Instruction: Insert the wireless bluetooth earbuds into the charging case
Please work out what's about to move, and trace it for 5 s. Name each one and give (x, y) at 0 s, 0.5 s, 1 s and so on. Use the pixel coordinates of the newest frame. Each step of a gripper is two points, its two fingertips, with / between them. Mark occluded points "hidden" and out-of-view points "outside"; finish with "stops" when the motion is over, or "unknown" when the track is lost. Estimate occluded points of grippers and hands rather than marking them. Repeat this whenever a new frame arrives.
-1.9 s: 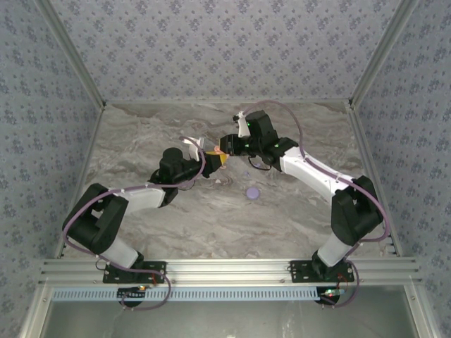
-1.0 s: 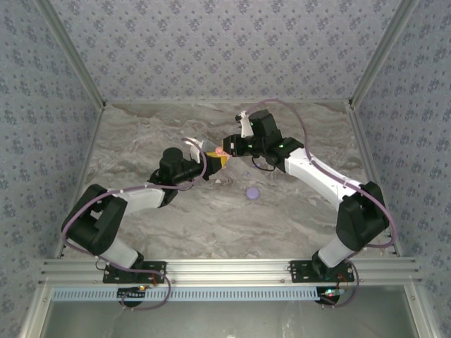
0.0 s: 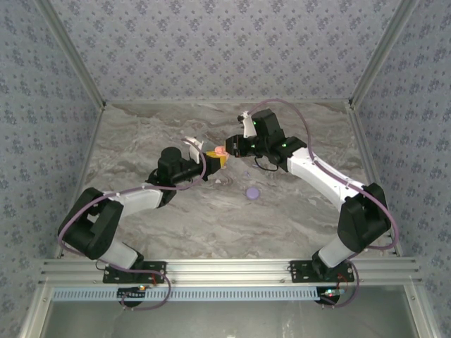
pink charging case: (222, 153) (224, 155) (224, 155) (224, 155) (224, 154) (224, 154) (219, 150) (211, 146) (207, 150) stops
pink earbud: (223, 153) (225, 154) (225, 155) (225, 155) (225, 155) (225, 154) (221, 150) (214, 146) (210, 150) stops
robot's left gripper: (222, 156)/(224, 157) (225, 159)/(226, 160) (224, 159)/(226, 160) (224, 159)/(226, 160) (224, 158)/(226, 159) (224, 158)/(226, 159) (220, 153)/(222, 154) (210, 152)/(212, 153) (206, 155)/(207, 157) stops
robot's right gripper: (225, 146)/(229, 146) (225, 146)/(229, 146) (226, 146)/(229, 146) (226, 147)/(230, 147) (225, 148)/(229, 148) (224, 149)/(231, 148) (242, 142)/(251, 143) (230, 159)/(239, 159) (219, 160)/(222, 159) (217, 163)/(220, 162) (218, 169)/(220, 168)

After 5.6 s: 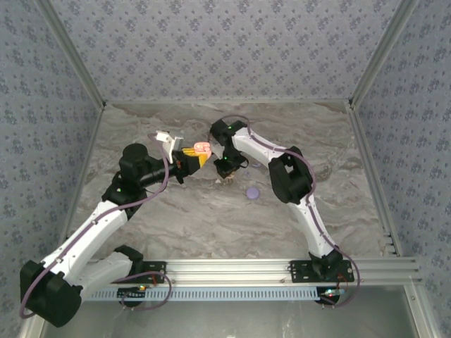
robot's right gripper: (225, 177)/(228, 175) (230, 173)/(233, 172) (235, 181)/(237, 180) (233, 174)/(235, 174) (230, 171)/(233, 170) (228, 172)/(235, 170) (224, 173)/(232, 172) (223, 173)/(230, 172) (223, 174)/(230, 173) (225, 174)/(229, 173) (229, 174)/(233, 173)

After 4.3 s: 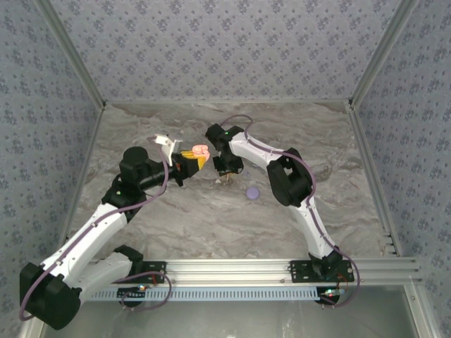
pink charging case: (201, 152) (200, 156) (199, 160) (202, 161) (207, 162) (212, 159) (217, 156) (220, 155) stops
pink earbud: (204, 151) (202, 155) (201, 159) (204, 161) (209, 162) (214, 159) (220, 156) (222, 155) (223, 155) hidden hidden
robot's left gripper: (201, 156)/(203, 158) (200, 156)/(202, 158) (199, 165)/(200, 166) (201, 167)/(203, 167) (207, 166)/(208, 167) (214, 164)/(215, 165) (218, 159)/(219, 160) (221, 158)/(222, 159) stops
robot's right gripper: (225, 174)/(229, 173) (227, 174)/(231, 173) (234, 170)/(237, 169) (234, 161)/(237, 160) (232, 147)/(236, 146) (223, 148)/(227, 147) (220, 146)/(223, 144) stops

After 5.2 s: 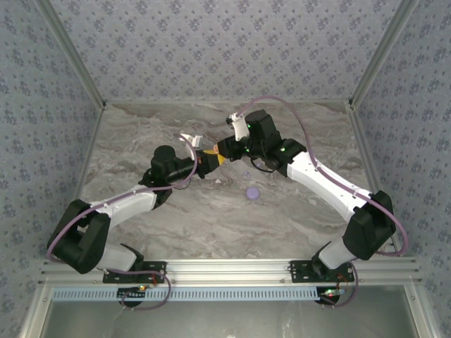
robot's right gripper: (217, 146)/(221, 145) (217, 147)/(221, 145) (216, 148)/(222, 145) (216, 148)/(223, 145) (215, 145)/(224, 141) (227, 140)/(234, 137) (231, 143)/(235, 142) (224, 149)/(228, 148) (218, 152)/(221, 150) (215, 151)/(220, 148) (237, 139)/(241, 138)

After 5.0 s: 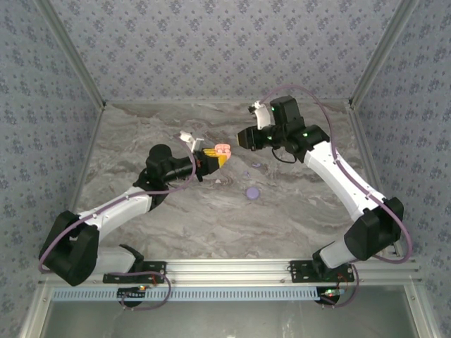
pink charging case: (223, 151) (227, 151) (231, 151) (232, 150) (222, 144) (214, 143) (213, 148) (211, 150) (211, 151) hidden hidden
robot's left gripper: (223, 155)/(224, 156) (229, 153)/(230, 155) (231, 156)/(232, 157) (232, 155)/(233, 157) (214, 149)/(216, 148) (212, 146)/(215, 145) (212, 151)/(215, 150) (206, 153)/(214, 151) (197, 145)/(208, 142) (228, 174)/(237, 174) (235, 195)/(242, 195)
robot's right gripper: (237, 139)/(241, 138) (236, 144)/(239, 143) (230, 146)/(233, 145) (232, 143)/(234, 142) (251, 144)/(255, 143) (256, 148)/(260, 147) (256, 149)/(261, 148) (257, 151)/(264, 150) (263, 163)/(272, 163) (263, 181)/(268, 181) (260, 186)/(264, 187)

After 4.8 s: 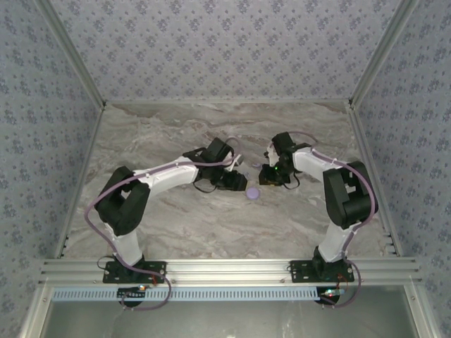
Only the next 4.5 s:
purple charging case: (252, 193) (246, 194) (241, 195) (238, 196) stops
robot's left gripper: (238, 188)/(245, 188) (233, 199)/(239, 199) (228, 200)/(232, 200) (219, 198)/(224, 197) (224, 198)/(227, 198) (229, 206)/(231, 205) (227, 201)/(229, 200) (218, 198)/(224, 197) (214, 199)/(223, 196) (223, 199)/(230, 195)
robot's right gripper: (261, 184)/(265, 184) (256, 192)/(260, 192) (249, 196)/(254, 197) (245, 198)/(250, 198) (245, 181)/(249, 181) (242, 187)/(245, 187) (242, 189)/(245, 189) (244, 191)/(249, 191) (245, 190)/(252, 191) (241, 190)/(245, 190)

